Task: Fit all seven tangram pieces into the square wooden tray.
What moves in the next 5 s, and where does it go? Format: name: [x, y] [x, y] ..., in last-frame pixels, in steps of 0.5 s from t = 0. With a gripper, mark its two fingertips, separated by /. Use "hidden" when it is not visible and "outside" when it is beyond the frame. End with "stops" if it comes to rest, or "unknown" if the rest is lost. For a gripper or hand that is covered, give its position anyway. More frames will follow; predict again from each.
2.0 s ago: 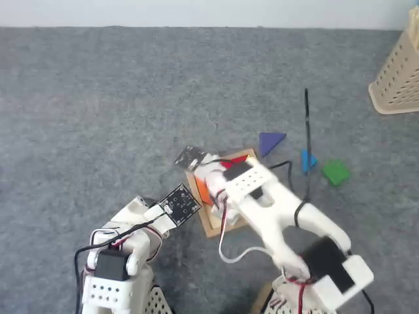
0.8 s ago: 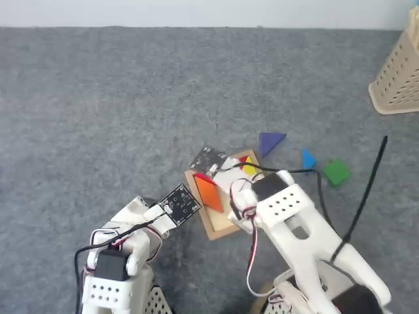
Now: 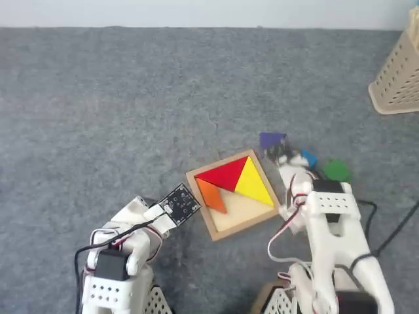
small brown triangle: hidden hidden [312, 230] hidden hidden [325, 211] hidden hidden hidden hidden hidden
right gripper: [300, 214]/[306, 210] [304, 217]/[314, 211] [309, 223]/[322, 214] [315, 231]/[330, 224] [320, 214]/[334, 207] [324, 185]/[338, 178] [303, 180]/[314, 171] [298, 188]/[310, 181] [305, 201]/[319, 197] [316, 212]/[331, 209] [321, 216]/[335, 211]

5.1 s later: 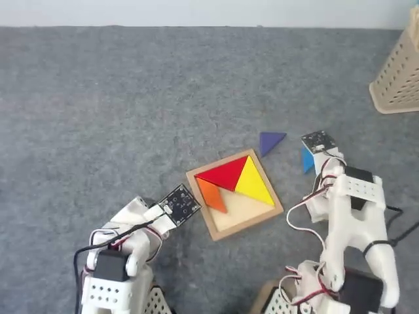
small brown triangle: hidden hidden [331, 227] hidden hidden [228, 195] [223, 200] [221, 202] [225, 201] [232, 201] [234, 204]
right gripper: [321, 217]/[336, 211] [324, 220]/[338, 215] [327, 224]/[340, 218] [278, 193]/[288, 186] [235, 186]/[246, 178] [222, 197]/[233, 190] [218, 200]/[230, 194] [215, 202]/[227, 196] [218, 200]/[231, 193] [223, 199]/[236, 190] [227, 199]/[236, 192]

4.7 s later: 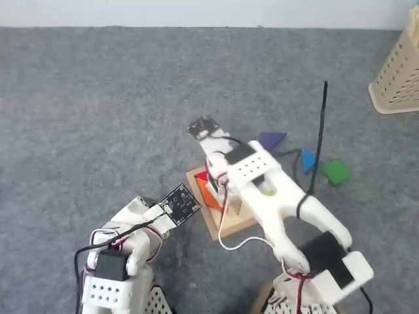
small brown triangle: [235, 205] [233, 203] [225, 196] hidden hidden hidden hidden hidden [223, 194] stops
right gripper: [225, 201]/[236, 192] [229, 198]/[236, 192] [222, 194]/[227, 190] [219, 197]/[223, 193] [215, 201]/[219, 197] [219, 199]/[223, 195] [225, 196]/[229, 192] [224, 194]/[228, 190] [243, 186]/[248, 183] [321, 167]/[331, 165] [323, 176]/[342, 169]

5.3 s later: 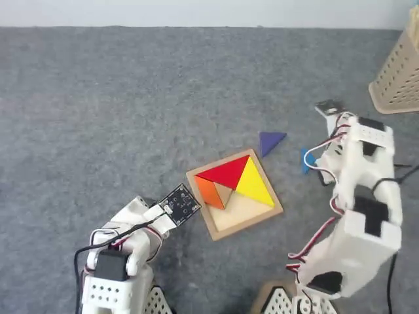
right gripper: [325, 181]/[348, 172] [326, 178]/[346, 169] [327, 175]/[346, 168] [273, 190]/[289, 179] [247, 199]/[260, 186] [239, 205]/[251, 190] [233, 208]/[244, 193] [232, 205]/[245, 191] [235, 200]/[249, 188] [251, 188]/[265, 178] [268, 175]/[281, 168]

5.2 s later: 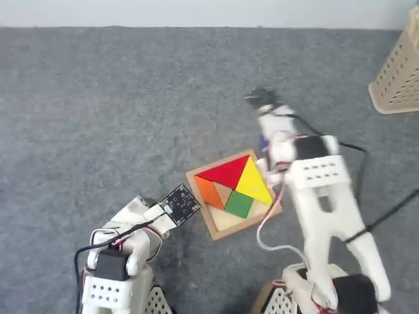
small light blue triangle: hidden [308, 160] hidden [308, 160] hidden hidden hidden hidden [260, 207] [253, 210] [255, 206]
left gripper: [159, 206]/[162, 210] [159, 206]/[162, 210] [159, 206]/[162, 210] [159, 206]/[162, 210] [159, 206]/[162, 210] [159, 206]/[162, 210] [159, 206]/[162, 210] [159, 206]/[162, 210] [159, 206]/[162, 210] [158, 207]/[161, 211] [139, 201]/[143, 204]
right gripper: [274, 170]/[287, 164] [308, 171]/[324, 167] [303, 169]/[319, 161] [302, 164]/[318, 156] [301, 166]/[315, 158] [293, 173]/[305, 164] [276, 188]/[284, 177] [258, 203]/[263, 190] [259, 213]/[260, 200] [253, 215]/[253, 202] [255, 211]/[255, 198]

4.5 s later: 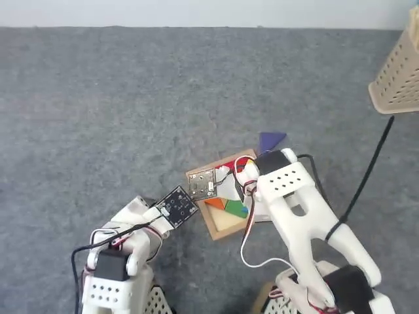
small light blue triangle: [253, 210] [255, 206] [256, 202] hidden [260, 207] hidden hidden hidden [258, 206] stops
left gripper: [158, 207]/[161, 211] [139, 201]/[143, 204] [120, 195]/[124, 197] [114, 193]/[118, 195] stops
right gripper: [253, 215]/[253, 202] [255, 211]/[255, 198] [256, 208]/[256, 195] [257, 208]/[257, 195] [258, 202]/[261, 186] [258, 201]/[263, 188] [258, 210]/[262, 202] [258, 216]/[261, 211] [263, 214]/[266, 209] [268, 207]/[272, 203] [267, 202]/[271, 198]

